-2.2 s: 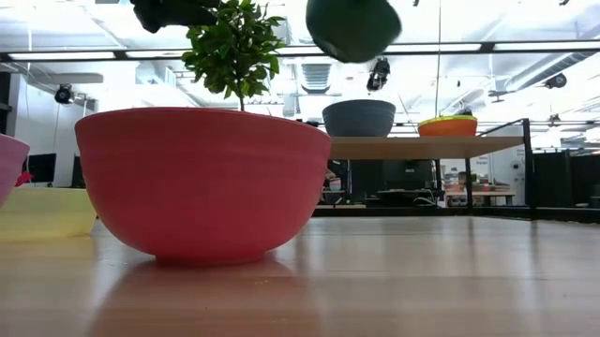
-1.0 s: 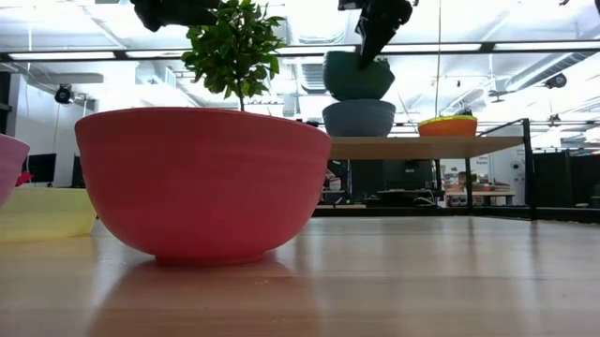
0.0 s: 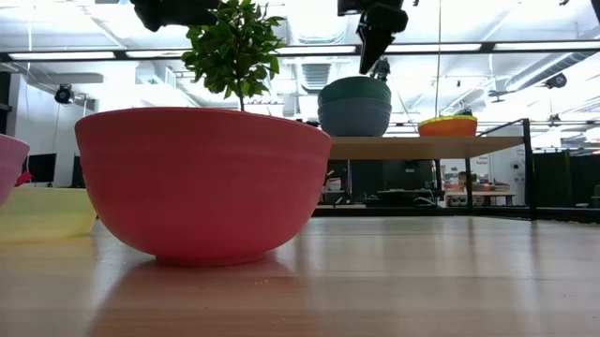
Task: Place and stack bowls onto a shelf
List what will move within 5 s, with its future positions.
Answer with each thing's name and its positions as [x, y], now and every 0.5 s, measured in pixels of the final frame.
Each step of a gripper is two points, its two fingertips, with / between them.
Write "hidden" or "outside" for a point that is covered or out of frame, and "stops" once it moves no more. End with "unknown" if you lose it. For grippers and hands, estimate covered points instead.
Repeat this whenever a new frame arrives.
green bowl: [354, 99] [354, 99] [354, 104] [354, 109] stops
robot's left gripper: [214, 19]/[216, 5] [214, 19]/[216, 5] [214, 19]/[216, 5] [214, 20]/[216, 6] [215, 16]/[217, 2] [213, 28]/[216, 13] [220, 64]/[224, 51] [233, 167]/[229, 165] [226, 212]/[223, 214] [268, 140]/[268, 140] [223, 171]/[218, 172]
robot's right gripper: [363, 75]/[362, 75] [327, 70]/[327, 70] [328, 90]/[328, 90] [343, 63]/[343, 63] [374, 92]/[374, 92] [379, 57]/[379, 57] [412, 30]/[412, 30] [438, 14]/[437, 14] [450, 23]/[450, 23] [440, 36]/[440, 36] [439, 45]/[439, 45]

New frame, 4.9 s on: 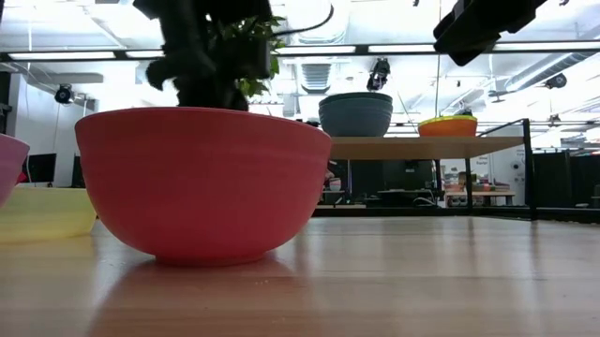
translucent purple bowl: hidden hidden hidden hidden [284, 79] [293, 68] [301, 71] [309, 74] [347, 75] [404, 69] [446, 106]
robot's left gripper: [234, 158]/[232, 158] [219, 195]/[210, 199] [214, 231]/[213, 231] [250, 130]/[250, 130] [277, 57]/[277, 57] [280, 49]/[280, 49] [277, 52]/[277, 52] [292, 64]/[276, 50] [282, 56]/[266, 47] [280, 31]/[275, 22] [281, 32]/[277, 23]
robot's right gripper: [439, 45]/[439, 45] [439, 45]/[439, 45] [439, 45]/[439, 46] [421, 34]/[420, 36] [380, 9]/[358, 29] [343, 18]/[316, 37] [325, 38]/[324, 39] [323, 41]/[323, 41] [360, 79]/[360, 79] [398, 57]/[398, 57] [428, 107]/[428, 107]

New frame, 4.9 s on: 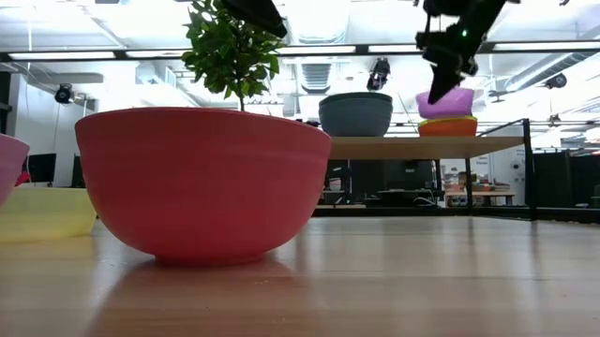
translucent purple bowl: [445, 104] [446, 115] [445, 123] stops
pink bowl: [0, 176] [0, 176] [0, 176] [0, 176] [0, 176] [0, 176] [0, 176] [1, 175] [16, 143] [109, 27] [303, 8]
robot's left gripper: [281, 32]/[277, 22] [281, 32]/[277, 23] [281, 33]/[277, 23] [219, 96]/[219, 88] [69, 159]/[78, 156] outside [40, 159]/[6, 149] [40, 186]/[8, 180] [2, 175]/[1, 175] [179, 33]/[179, 33] [283, 23]/[283, 23]
robot's right gripper: [429, 102]/[429, 102] [428, 113]/[428, 113] [426, 104]/[428, 105] [427, 69]/[427, 69] [438, 34]/[438, 34] [438, 40]/[438, 41] [440, 55]/[440, 55] [439, 54]/[439, 55] [439, 54]/[439, 55] [450, 57]/[450, 58] [452, 8]/[451, 9]

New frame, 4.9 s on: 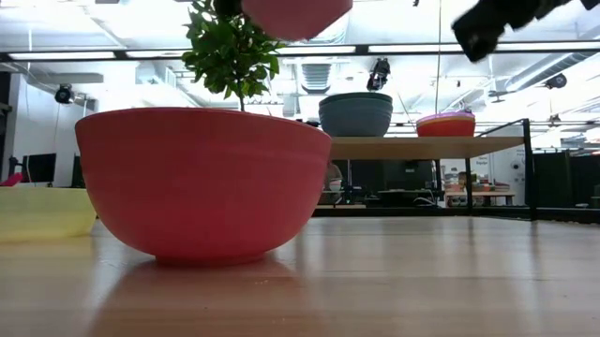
pink bowl: [296, 3] [332, 31] [352, 33] [355, 56] [357, 80] [360, 103] stops
robot's left gripper: [280, 13]/[280, 13] [301, 48]/[301, 48] [320, 40]/[320, 40] [318, 64]/[318, 64] [320, 63]/[322, 62] [323, 55]/[329, 50] [328, 2]/outside outside outside [240, 52]/[241, 42] [216, 107]/[217, 102]
robot's right gripper: [455, 26]/[454, 27] [430, 21]/[429, 22] [442, 23]/[441, 24] [446, 24]/[445, 25] [446, 24]/[445, 25] [445, 27]/[444, 28] [391, 32]/[391, 32] [340, 65]/[340, 65] [324, 87]/[324, 87] [319, 53]/[319, 53] [314, 28]/[314, 29]

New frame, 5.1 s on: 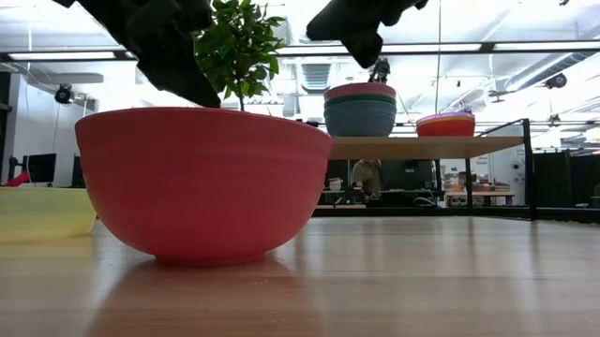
red bowl: [202, 183] [202, 183] [202, 183] [202, 183] [202, 183] [183, 174] [170, 177] [168, 183] [184, 152] [289, 20] [327, 49]
robot's left gripper: [218, 106]/[219, 102] [219, 97]/[217, 95] [194, 107]/[188, 105] [181, 85]/[175, 82] [178, 67]/[173, 62] [179, 66]/[174, 60] [179, 65]/[175, 59] [181, 62]/[176, 57] [183, 56]/[179, 51] stops
robot's right gripper: [309, 32]/[308, 34] [266, 56]/[266, 57] [266, 91]/[266, 92] [236, 95]/[248, 110] [234, 169]/[250, 176] [236, 168]/[236, 168] [224, 151]/[230, 156] [221, 169]/[237, 179] [216, 176]/[217, 176] [291, 58]/[291, 58] [366, 68]/[366, 68]

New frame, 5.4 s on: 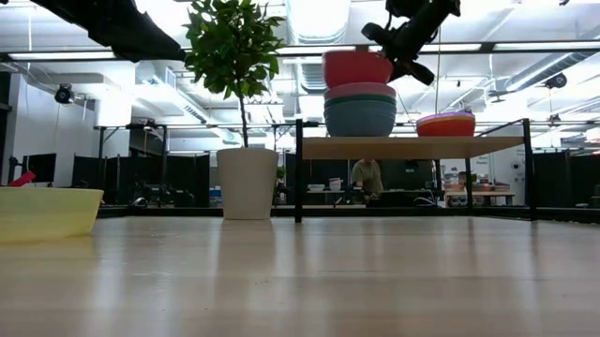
red bowl: [357, 72] [360, 96] stops
robot's left gripper: [184, 54]/[180, 49] [184, 54]/[180, 48] [184, 54]/[180, 48] [184, 54]/[180, 48] [184, 54]/[180, 48] [185, 54]/[180, 48] [185, 53]/[180, 47] [187, 49]/[182, 43] [179, 67]/[177, 58] [79, 160]/[86, 161] [84, 173]/[87, 177]
robot's right gripper: [373, 87]/[373, 87] [373, 87]/[378, 91] [372, 80]/[378, 84] [376, 87]/[376, 88] [377, 81]/[377, 81] [376, 78]/[382, 81] [383, 68]/[385, 69] [390, 70]/[390, 70] [382, 40]/[382, 40] [412, 2]/[412, 2] outside

